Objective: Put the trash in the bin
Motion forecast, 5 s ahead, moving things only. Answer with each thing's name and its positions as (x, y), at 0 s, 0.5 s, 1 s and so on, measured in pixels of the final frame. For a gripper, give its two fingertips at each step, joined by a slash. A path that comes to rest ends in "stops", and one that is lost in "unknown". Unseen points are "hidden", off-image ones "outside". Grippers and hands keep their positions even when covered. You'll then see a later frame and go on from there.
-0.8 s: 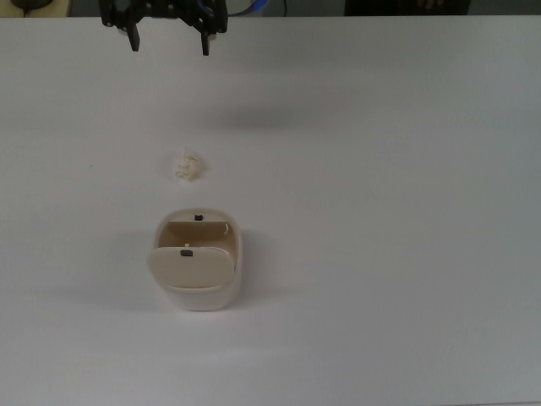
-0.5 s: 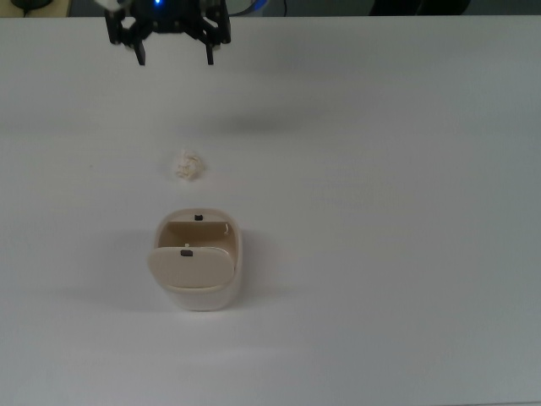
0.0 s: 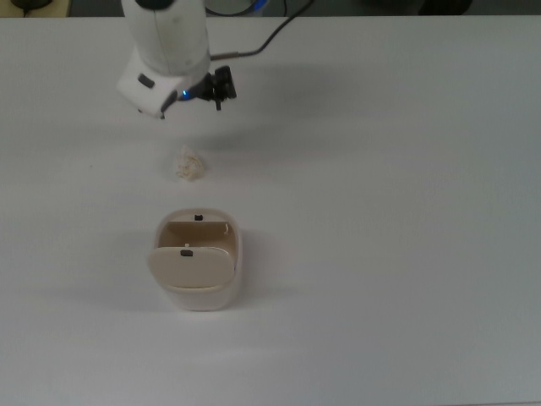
crumpled white paper ball: (189, 166) (189, 166) (187, 166) (174, 164) (168, 186) (177, 219) hidden hidden hidden hidden hidden
black two-finger robot gripper: (162, 118)/(219, 109) (165, 148)/(215, 141) (168, 167)/(205, 162) (159, 170)/(188, 167) (147, 196)/(186, 193) (148, 224)/(203, 223) (139, 176)/(210, 183) (133, 57)/(205, 67) (140, 22)/(211, 30) (140, 26)/(211, 33) (139, 28)/(211, 34)

